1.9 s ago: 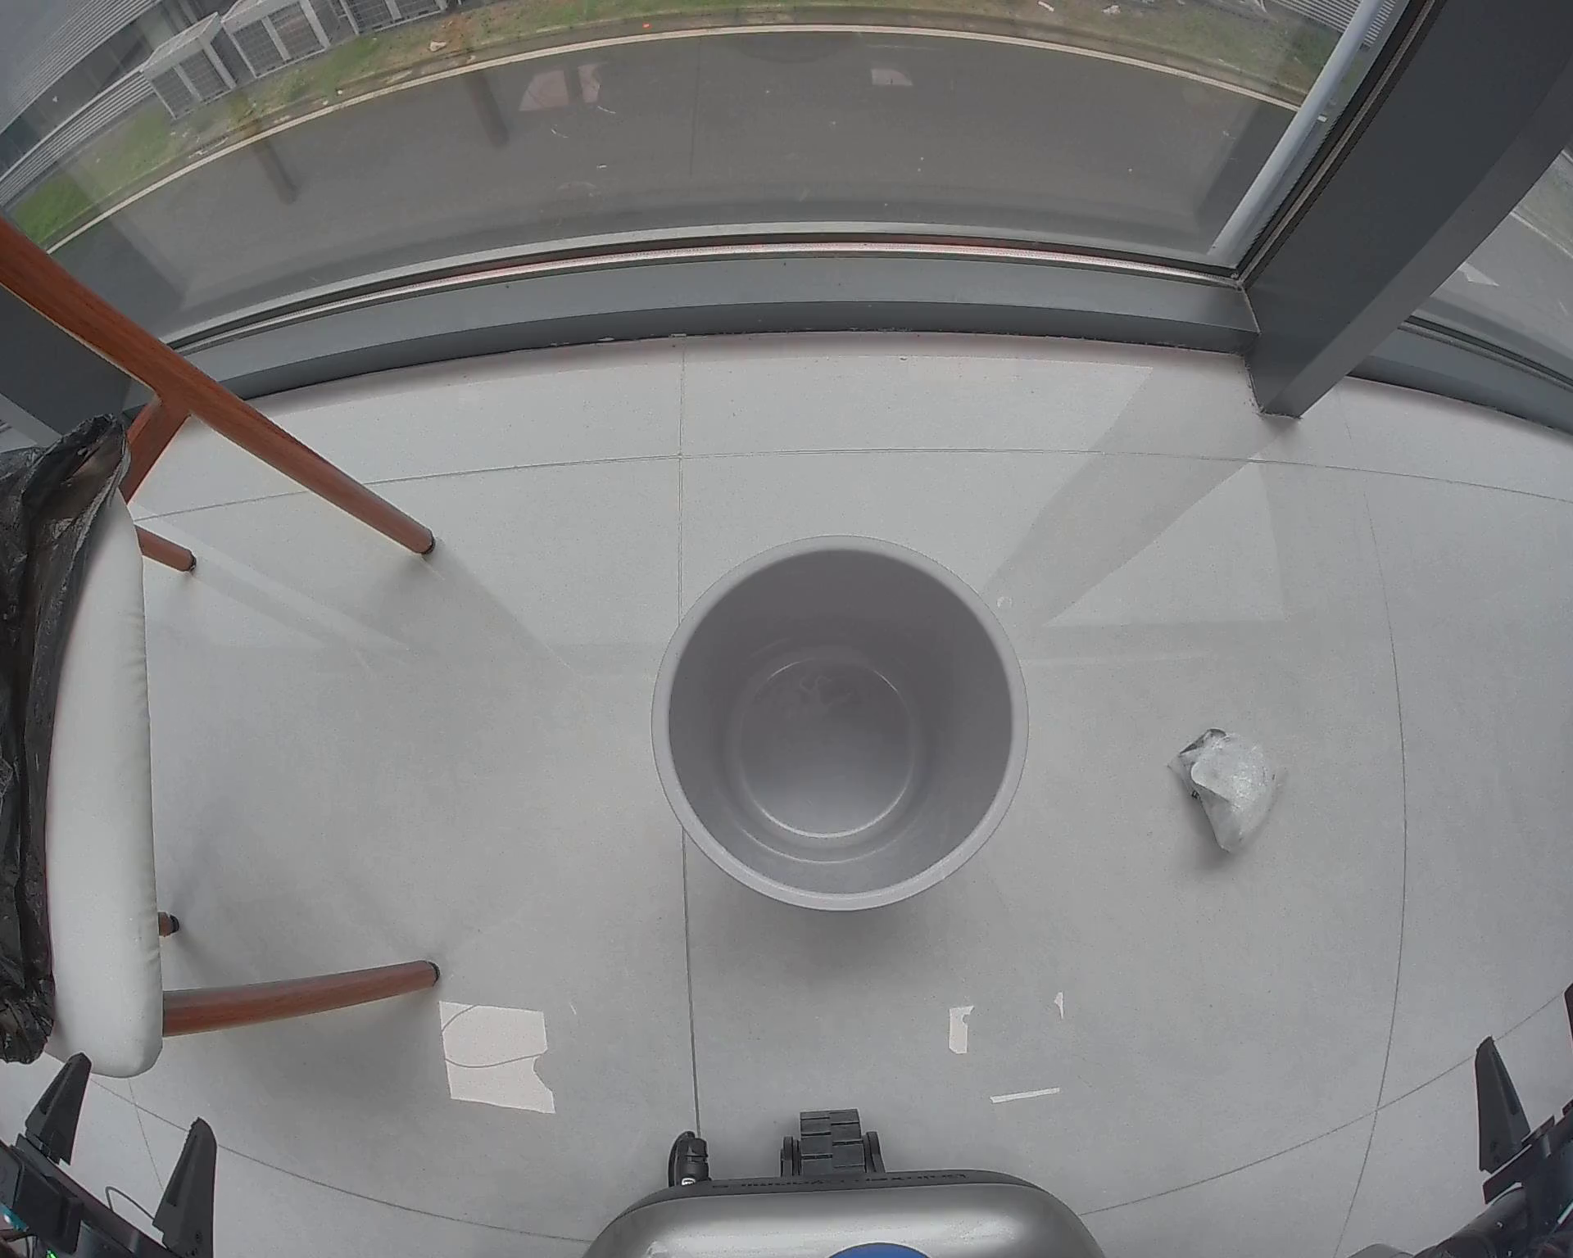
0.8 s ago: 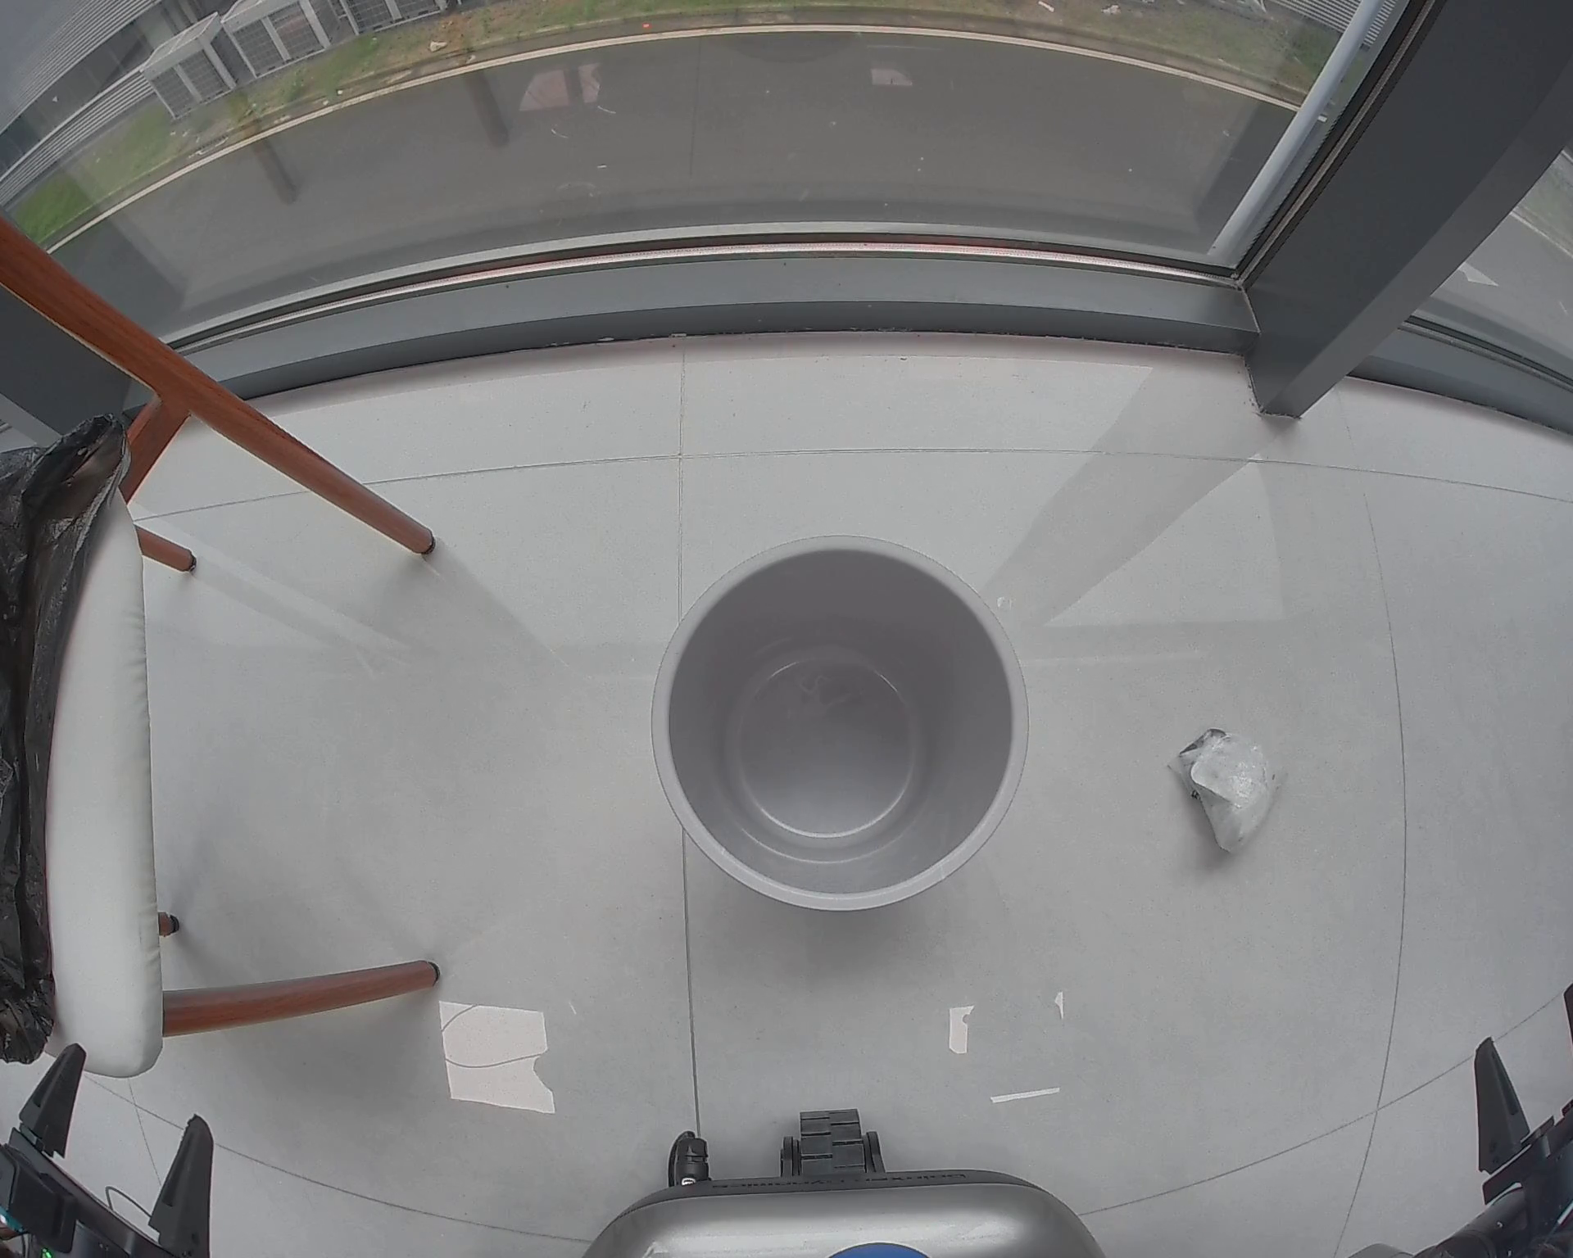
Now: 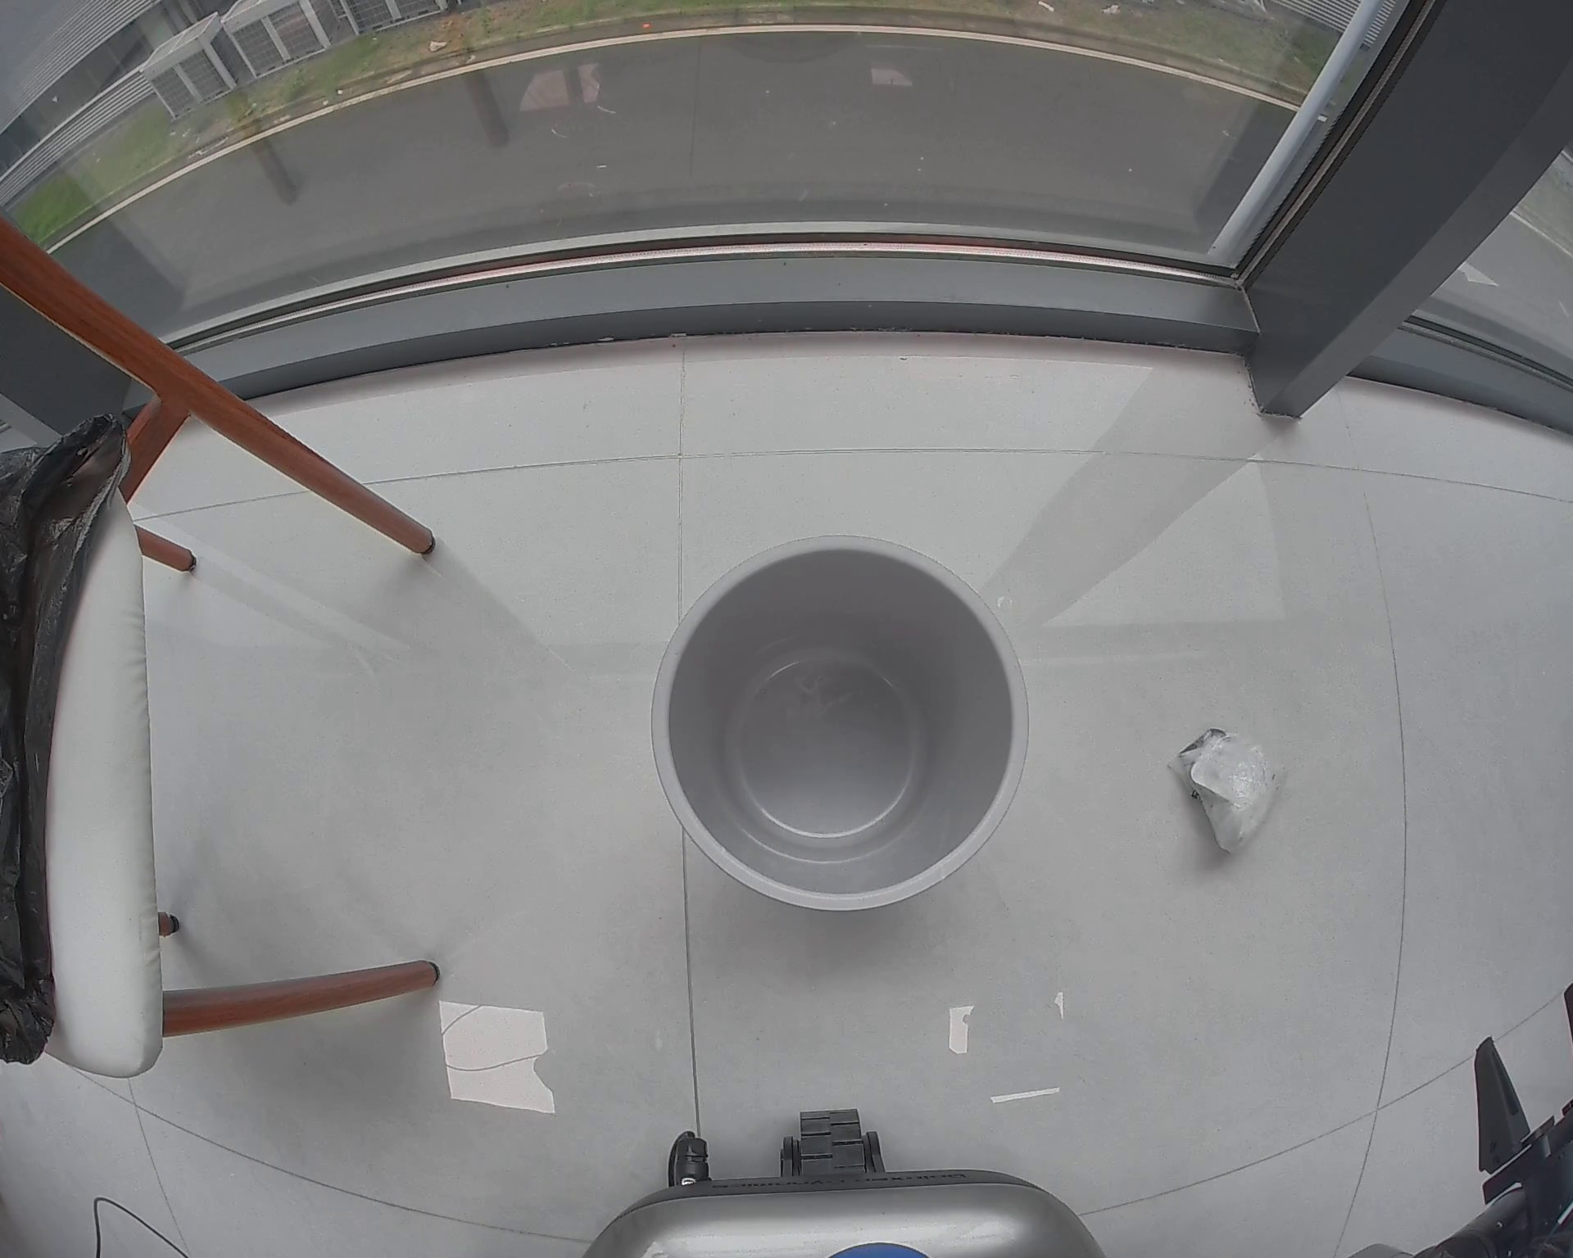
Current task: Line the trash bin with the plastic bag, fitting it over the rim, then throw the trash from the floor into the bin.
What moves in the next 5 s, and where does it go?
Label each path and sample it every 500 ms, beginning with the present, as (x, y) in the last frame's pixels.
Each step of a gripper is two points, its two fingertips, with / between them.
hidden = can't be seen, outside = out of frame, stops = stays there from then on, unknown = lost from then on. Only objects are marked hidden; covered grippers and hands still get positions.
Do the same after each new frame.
black plastic bag: (22, 725) (22, 725) (22, 725) (22, 725) (22, 725) (22, 723) (23, 715) (31, 711) (56, 725) (90, 691) (135, 651)
robot's left gripper: outside outside outside outside/(42, 693) outside/(61, 725) outside/(72, 703) (18, 731)/(31, 725) (14, 736)/(19, 733) (14, 797)/(15, 795) outside outside

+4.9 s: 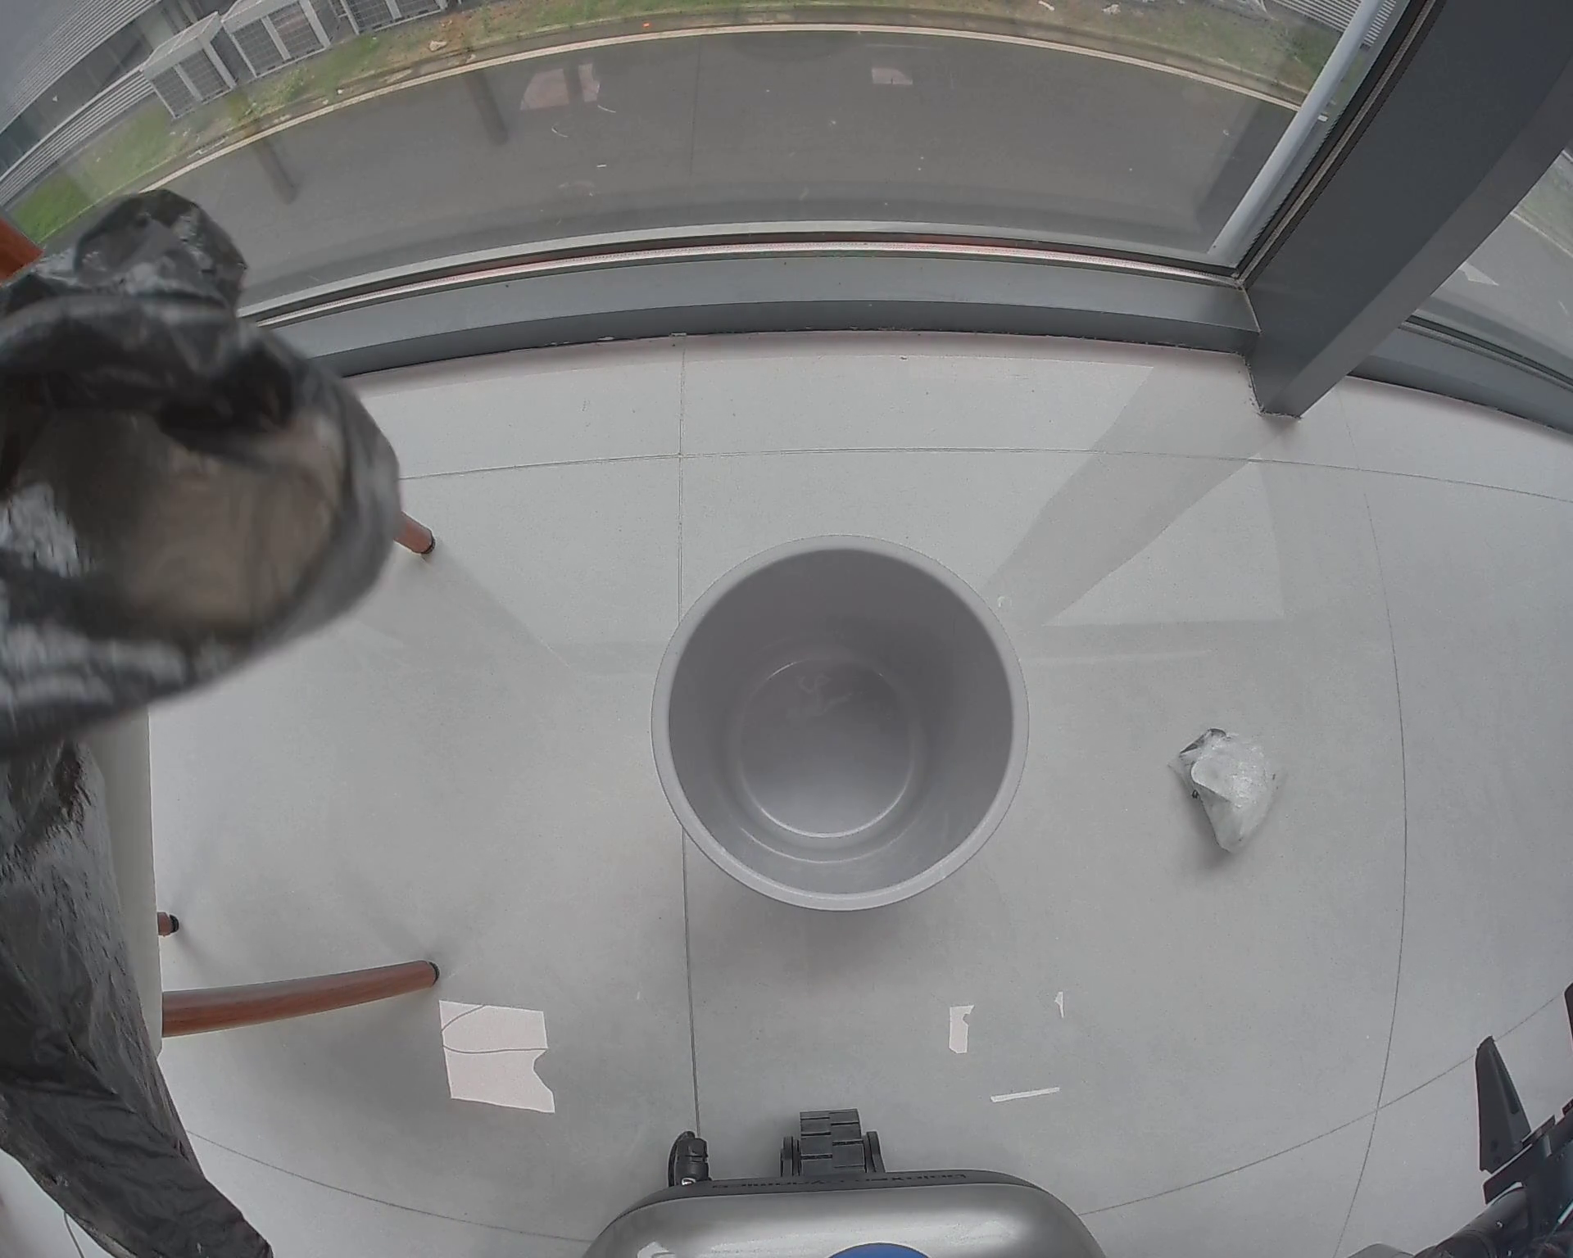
black plastic bag: (118, 663) (202, 604) (286, 545) (375, 491) (463, 455) (582, 463) (740, 533) (877, 631) (942, 657) (920, 729) (901, 737)
robot's left gripper: outside outside (111, 583)/(109, 584) (294, 530)/(294, 529) (361, 435)/(361, 432) (505, 492)/(503, 491) (632, 589)/(636, 591) (774, 774)/(780, 782) (858, 764)/(865, 771) (767, 899)/(773, 907) (734, 872)/(740, 880)

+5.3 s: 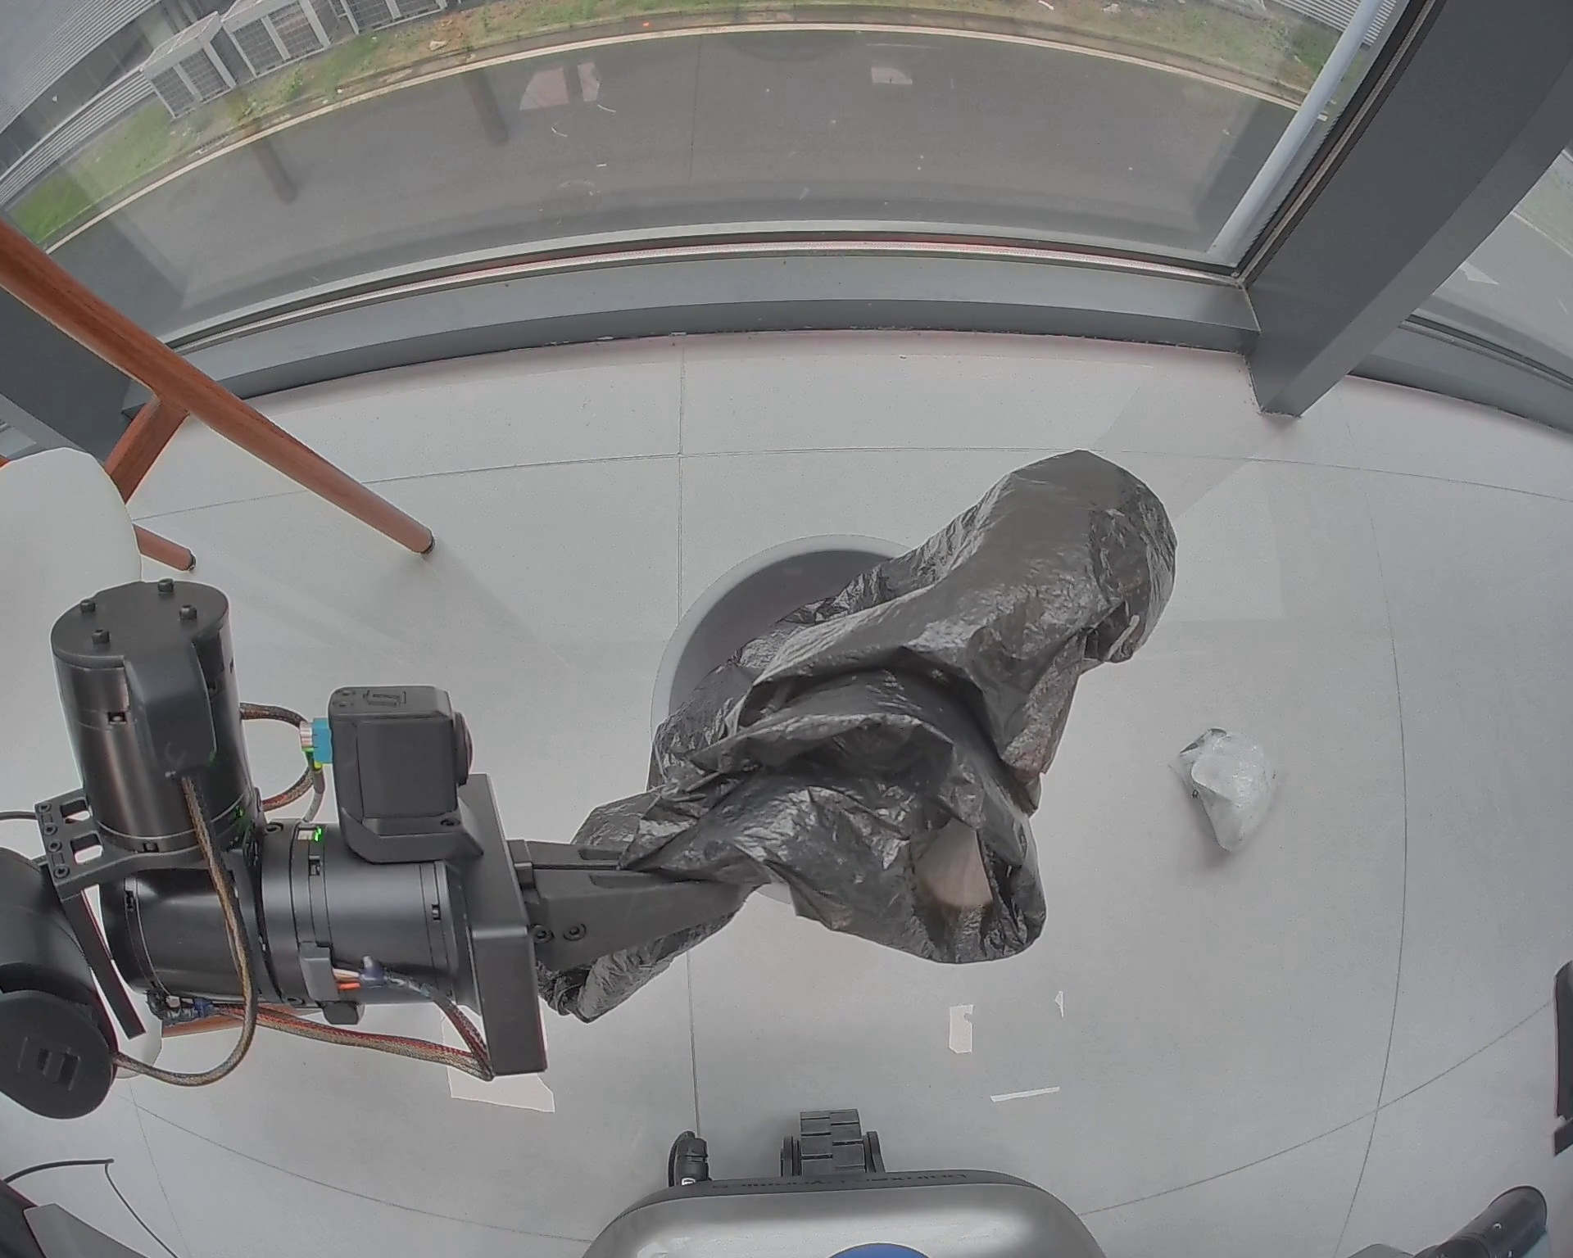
black plastic bag: (892, 730) (891, 729) (885, 727) (881, 729) (870, 732) (830, 745) (795, 774) (787, 751) (790, 736) stops
robot's left gripper: (734, 871)/(740, 878) (731, 869)/(738, 876) (725, 864)/(732, 870) (724, 868)/(731, 875) (718, 863)/(725, 869) (716, 862)/(723, 868) (737, 815)/(745, 821) (754, 774)/(763, 778) (805, 712)/(813, 715) (846, 717)/(854, 720) (866, 735)/(875, 738)
robot's right gripper: (1567, 972)/outside (1504, 801)/(1545, 774) (1417, 608)/(1440, 611) (1283, 615)/(1286, 615) (1085, 602)/(1088, 602) (882, 709)/(887, 708) (839, 774)/(843, 772) (945, 735)/(949, 734) (1123, 693)/(1135, 691) (1061, 729)/(1147, 703) (956, 712)/(1050, 688)

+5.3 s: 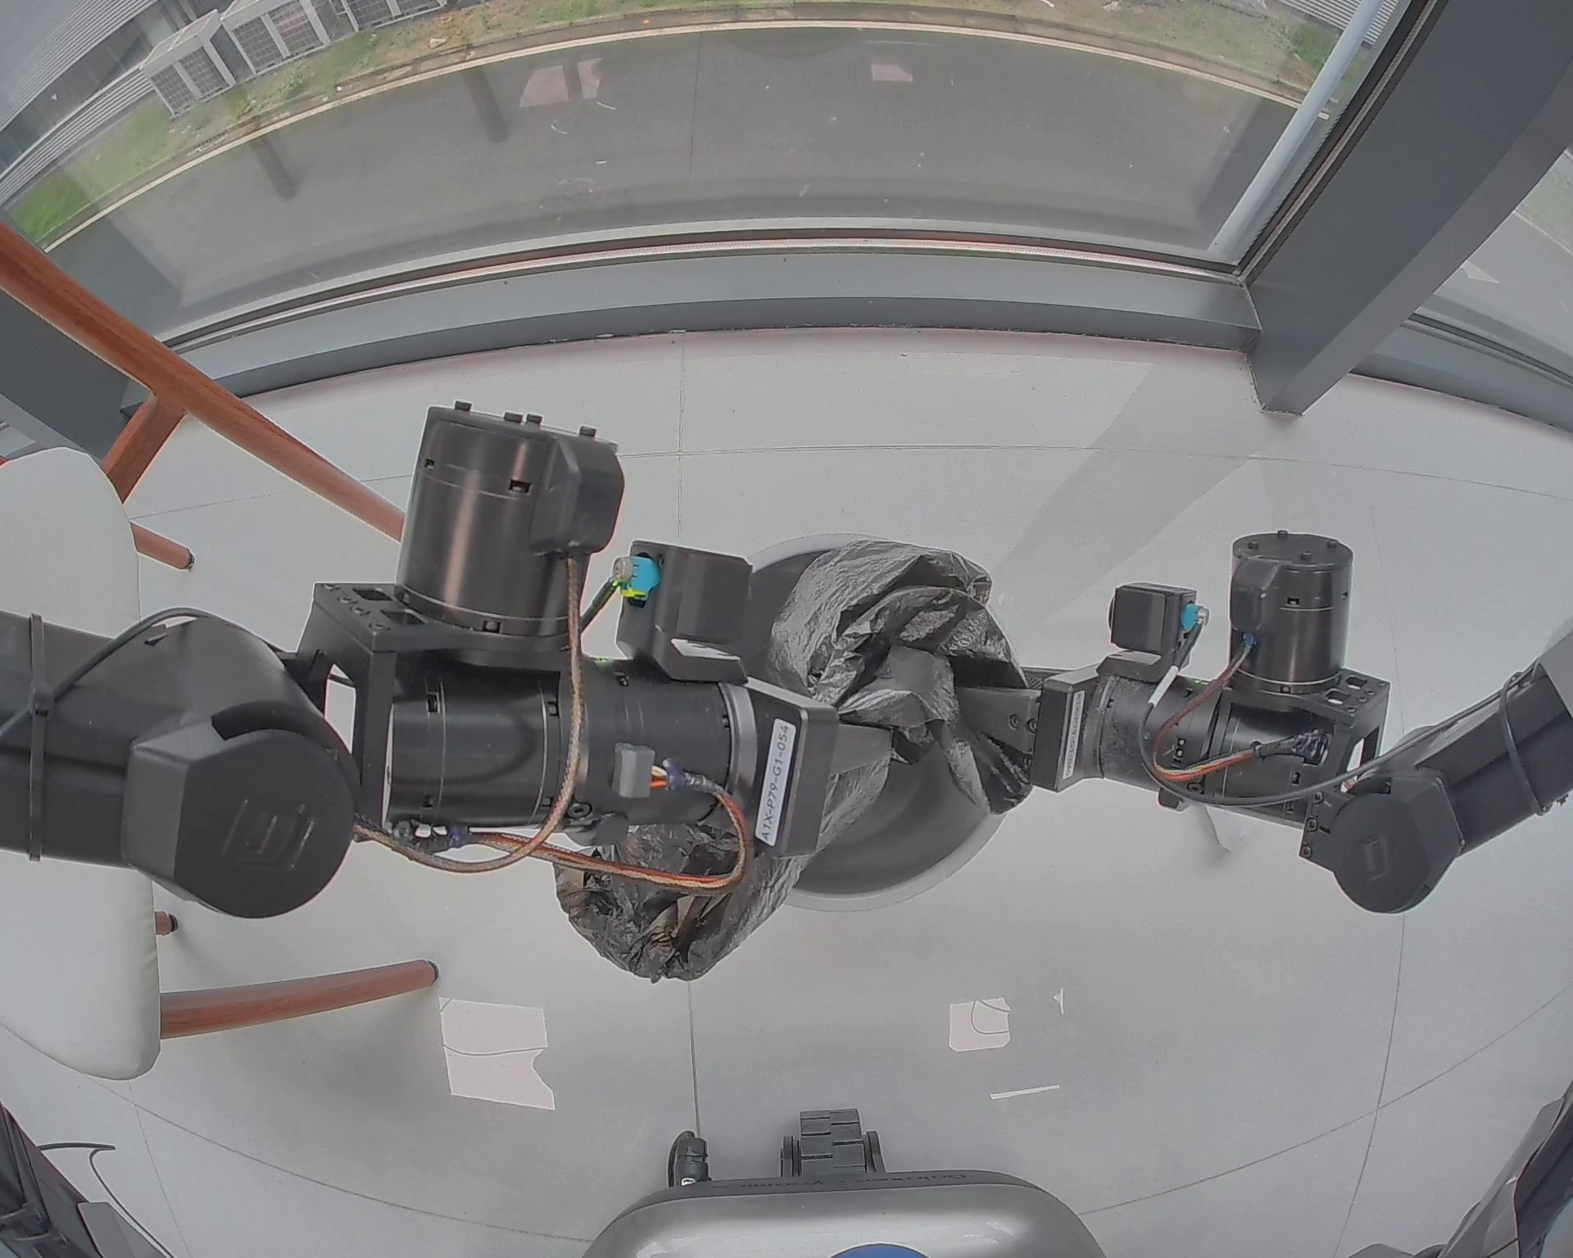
black plastic bag: (801, 744) (812, 729) (843, 730) (890, 756) (901, 760) (900, 749) (876, 712) (856, 683) (850, 676) (840, 677) (843, 693)
robot's left gripper: (871, 738)/(880, 741) (863, 727)/(872, 730) (849, 762)/(1005, 809) (867, 774)/(1031, 819) (827, 762)/(972, 810) (823, 705)/(830, 706) (789, 593)/(796, 593) (765, 502)/(771, 502) (760, 482)/(766, 481) (717, 499)/(723, 498) (634, 531)/(754, 515)
robot's right gripper: (938, 686)/(989, 674) (976, 662)/(980, 661) (1043, 596)/(1047, 596) (1056, 651)/(1059, 649) (1056, 652)/(1060, 650) (1061, 650)/(1065, 648) (1036, 613)/(1040, 612) (997, 556)/(1001, 555) (1031, 552)/(1083, 531) (1068, 650)/(1124, 613) (1068, 719)/(1122, 671)

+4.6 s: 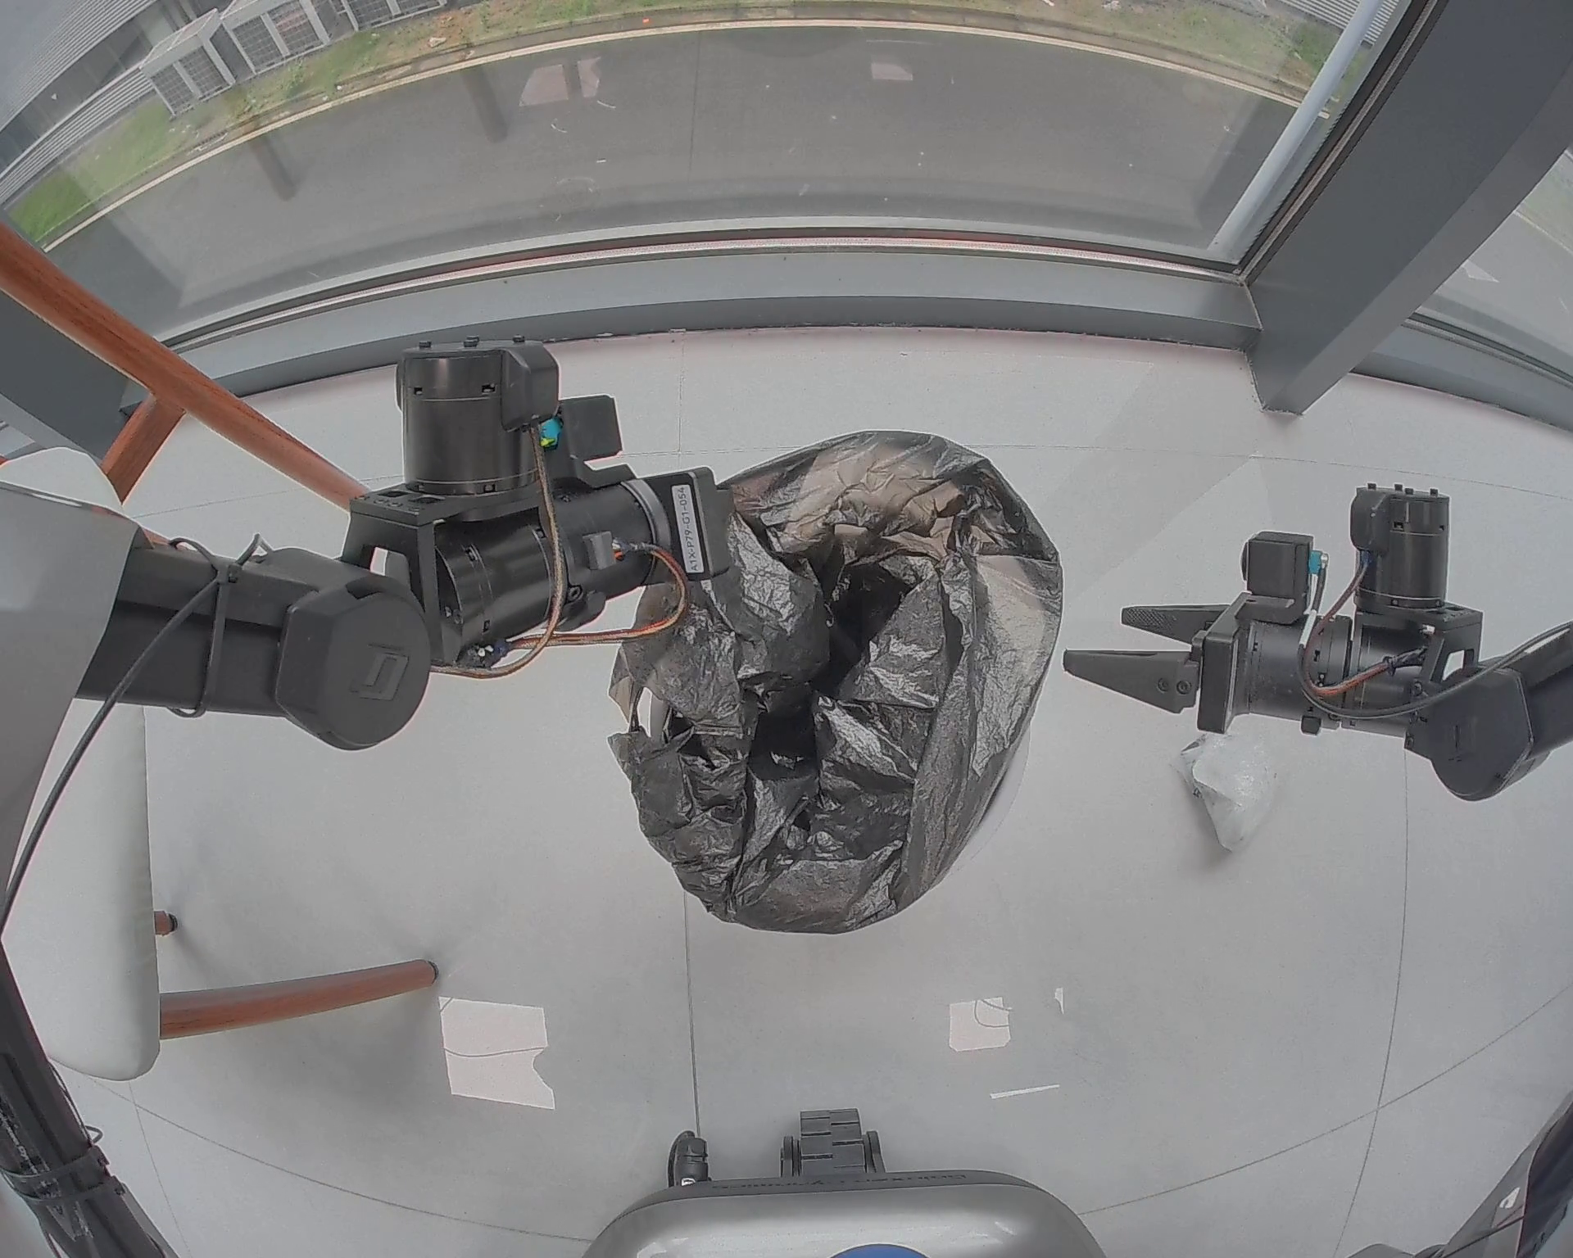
black plastic bag: (838, 678) (844, 696) (845, 700) (845, 700) (845, 700) (848, 703) (871, 714) stops
robot's left gripper: (715, 504)/(721, 503) (622, 531)/(749, 513) (562, 478)/(698, 450) (532, 470)/(670, 438) (528, 464)/(666, 430) (525, 464)/(662, 430) (524, 479)/(661, 447) (519, 476)/(656, 443) (522, 481)/(660, 449) (526, 488)/(663, 458) (529, 494)/(665, 466)
robot's right gripper: (1072, 655)/(1127, 616) (1063, 731)/(1117, 681) (1019, 776)/(1081, 725) (915, 826)/(1008, 795) (884, 780)/(980, 758) (949, 739)/(954, 738) (1036, 774)/(1040, 773) (1102, 763)/(1188, 749) (1267, 799)/(1339, 791) (1249, 805)/(1318, 795) (1199, 794)/(1267, 781)

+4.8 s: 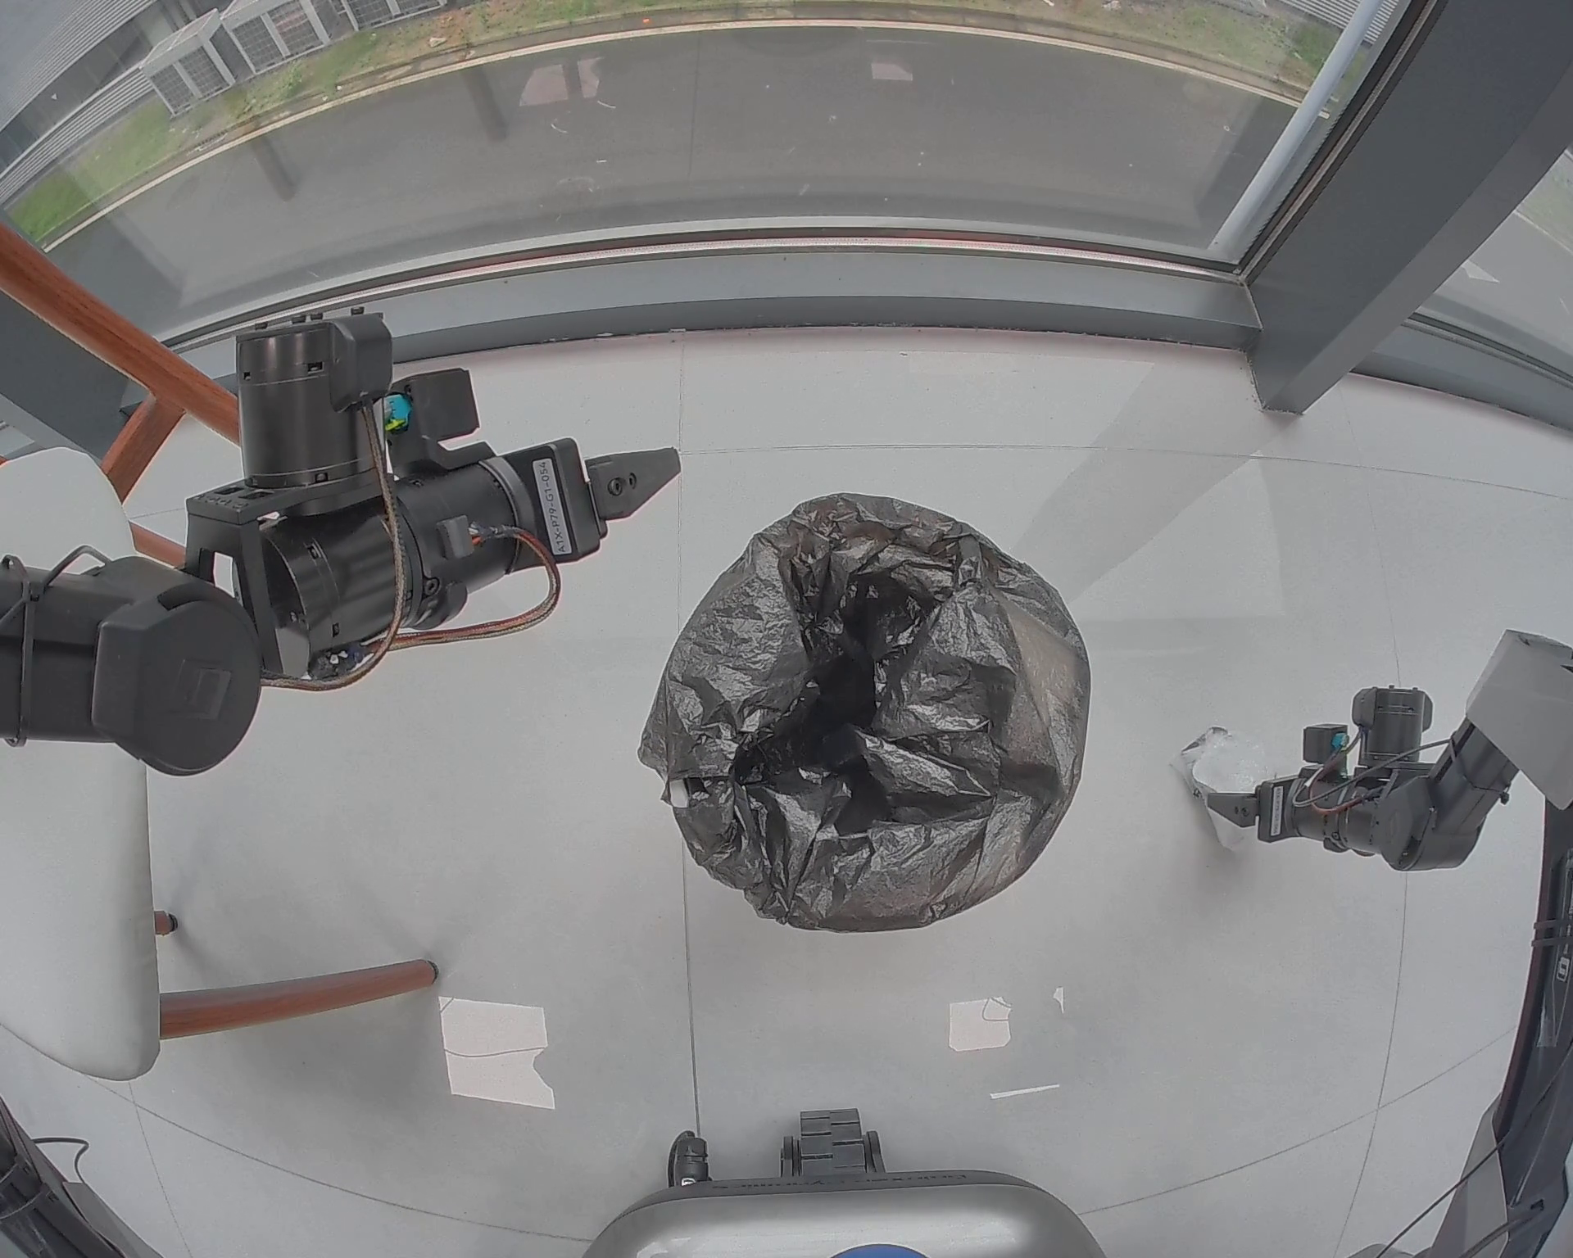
crumpled white trash: (1224, 786) (1212, 786) (1241, 730) (1165, 656) (1064, 671) (963, 685) (863, 700) stops
robot's left gripper: (528, 494)/(665, 465) (526, 504)/(663, 476) (515, 509)/(653, 482) (507, 501)/(646, 475) (505, 480)/(645, 452) (505, 490)/(645, 464) (475, 514)/(615, 490) (306, 625)/(431, 613) (113, 766)/(195, 780) (28, 936)/(95, 965) (6, 951)/(66, 984)
robot's right gripper: (1216, 796)/(1285, 784) (1211, 803)/(1223, 800) (1247, 737)/(1261, 734) (1163, 672)/(1178, 667) (1024, 589)/(1042, 582) (977, 597)/(1070, 568) (1220, 624)/(1286, 601) (1454, 844)/(1495, 781) (1506, 1026)/(1565, 923) (1531, 1032)/outside (1489, 820)/(1544, 771)

